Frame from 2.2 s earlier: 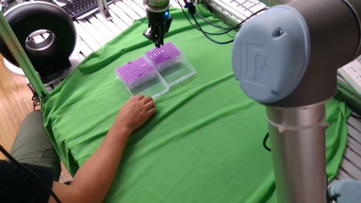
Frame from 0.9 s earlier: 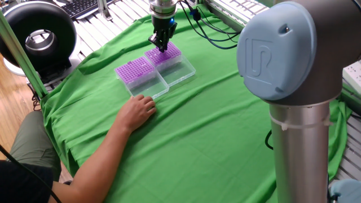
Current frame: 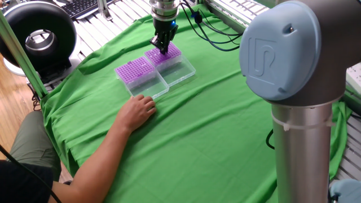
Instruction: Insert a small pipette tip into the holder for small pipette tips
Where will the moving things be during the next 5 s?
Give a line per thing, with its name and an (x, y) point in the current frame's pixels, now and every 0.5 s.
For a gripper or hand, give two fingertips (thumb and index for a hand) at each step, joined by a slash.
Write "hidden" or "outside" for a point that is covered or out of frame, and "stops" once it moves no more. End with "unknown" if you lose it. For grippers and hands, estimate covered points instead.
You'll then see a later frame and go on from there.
clear box with purple tip rack: (142, 78) (142, 78) (142, 78) (142, 78) (142, 78) (142, 78) (142, 78) (142, 78) (142, 78) (145, 75) (152, 71)
clear box with purple tip rack: (170, 64) (170, 64) (170, 64) (170, 64) (171, 64) (172, 64) (172, 64) (172, 64) (172, 64) (175, 62) (180, 59)
small clear pipette tip: (164, 55) (164, 55) (164, 55) (164, 55) (165, 55) (166, 55) (166, 55) (166, 55) (166, 55) (169, 53) (174, 50)
small clear pipette tip: (140, 65) (140, 65) (140, 65) (140, 65) (140, 65) (140, 65) (140, 65) (140, 65) (140, 65) (144, 63) (150, 59)
small clear pipette tip: (136, 67) (136, 67) (136, 67) (136, 67) (136, 67) (136, 67) (136, 67) (136, 67) (136, 67) (140, 65) (146, 61)
small clear pipette tip: (138, 68) (138, 68) (138, 68) (138, 68) (138, 68) (138, 68) (138, 68) (138, 68) (138, 68) (141, 65) (148, 61)
human hand: (132, 96)/(142, 95) (132, 96)/(142, 95) (132, 96)/(142, 95) (132, 96)/(142, 95) (132, 96)/(142, 95) (132, 96)/(142, 95) (132, 96)/(142, 95) (132, 96)/(142, 95) (132, 96)/(142, 95) (136, 94)/(146, 93) (143, 90)/(152, 88)
gripper: (162, 54)/(165, 51) (162, 54)/(164, 52) (163, 52)/(164, 52) (165, 51)/(165, 51) (165, 49)/(166, 48) (164, 44)/(165, 44) (168, 39)/(168, 38) (170, 36)/(170, 36) (170, 35)/(170, 35) (171, 34)/(171, 34) (161, 39)/(162, 38)

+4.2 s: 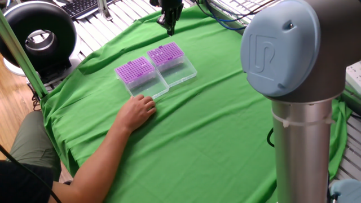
clear box with purple tip rack: (142, 78) (148, 74) (154, 70) (160, 66) stops
clear box with purple tip rack: (172, 64) (177, 61) (182, 57) (187, 54) stops
small clear pipette tip: (166, 55) (171, 52) (176, 49) (181, 46) stops
small clear pipette tip: (140, 65) (146, 62) (153, 58) (159, 54) (159, 54) (158, 54) (158, 54) (158, 54) (158, 54) (159, 53) (162, 51)
small clear pipette tip: (136, 67) (143, 63) (149, 59) (155, 55) stops
small clear pipette tip: (138, 68) (144, 64) (150, 60) (157, 56) stops
human hand: (132, 96)/(142, 95) (139, 92)/(148, 91) (146, 88)/(155, 86) (152, 83)/(162, 82) stops
gripper: (170, 35)/(170, 35) (170, 35)/(170, 35) (160, 40)/(160, 39) (156, 43)/(157, 43) (156, 46)/(156, 46) (157, 48)/(157, 48) (157, 49)/(157, 49) (157, 51)/(157, 50) (156, 52)/(157, 51) (156, 54)/(160, 51) (159, 51)/(162, 47)

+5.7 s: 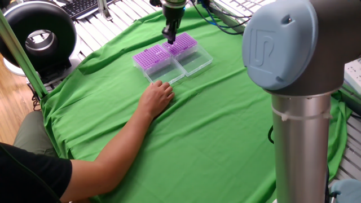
gripper: (170, 44)/(172, 41) (174, 45)/(176, 42) (175, 46)/(177, 42) (174, 46)/(176, 43) (174, 45)/(175, 44) (176, 43)/(176, 43) (176, 40)/(176, 40) (171, 37)/(171, 37) (159, 40)/(159, 40) (150, 46)/(151, 46) (150, 48)/(150, 48)

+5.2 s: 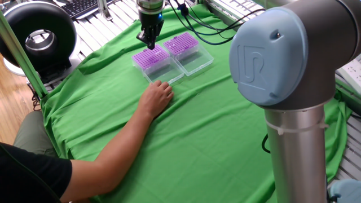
small clear pipette tip: (153, 55) (152, 55) (152, 55) (152, 55) (153, 55) (160, 51) (166, 48) (172, 48) stops
gripper: (150, 49)/(151, 49) (151, 50)/(151, 50) (151, 51)/(151, 51) (149, 54)/(153, 51) (151, 54)/(154, 51) (160, 49)/(162, 46) (167, 45)/(169, 42) (171, 46)/(173, 42) stops

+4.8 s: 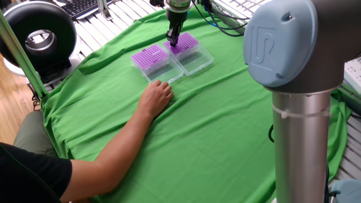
human hand: (150, 83)/(160, 81) (150, 83)/(160, 81) (150, 83)/(160, 81) (150, 83)/(160, 81) (150, 83)/(160, 81) (150, 81)/(160, 79) (153, 72)/(162, 69) (169, 56)/(177, 48) (168, 55)/(176, 48) (166, 55)/(175, 49) (165, 58)/(173, 55)
gripper: (172, 47)/(174, 43) (172, 47)/(174, 44) (172, 47)/(173, 45) (174, 45)/(174, 45) (175, 42)/(175, 42) (173, 39)/(173, 39) (170, 40)/(170, 39) (169, 40)/(170, 40) (171, 39)/(171, 38) (170, 36)/(170, 36) (161, 37)/(161, 37)

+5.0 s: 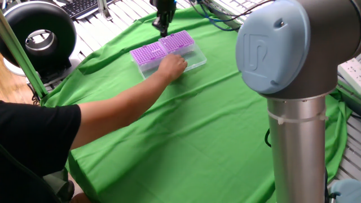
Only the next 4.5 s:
gripper: (163, 37)/(163, 36) (153, 40)/(153, 40) (148, 44)/(148, 43) (147, 46)/(147, 46) (147, 47)/(147, 47) (147, 48)/(147, 48) (147, 49)/(147, 48) (147, 50)/(149, 48) (148, 52)/(152, 48) (154, 48)/(157, 44)

